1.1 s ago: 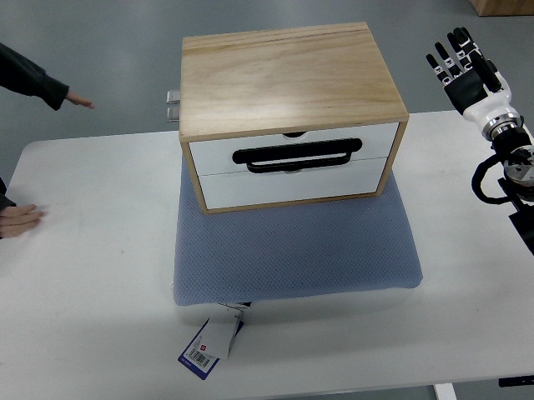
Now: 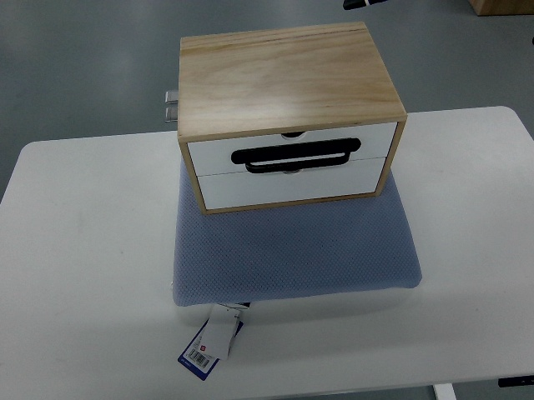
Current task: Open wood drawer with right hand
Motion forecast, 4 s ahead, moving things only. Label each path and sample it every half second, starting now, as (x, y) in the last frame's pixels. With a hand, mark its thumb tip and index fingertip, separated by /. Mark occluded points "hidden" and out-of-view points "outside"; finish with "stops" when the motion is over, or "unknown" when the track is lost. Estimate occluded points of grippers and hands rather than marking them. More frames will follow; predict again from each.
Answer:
white-front wooden drawer with black handle: (291, 126) (291, 126) (291, 127) (292, 129) (292, 131) (297, 157) (304, 182) stops
black and white robot hand: outside (290, 168)/(249, 107) (296, 180)/(258, 121) (307, 200)/(273, 146) (319, 221)/(288, 171) (330, 245)/(283, 200) (350, 276)/(292, 234) (348, 248)/(277, 202) outside

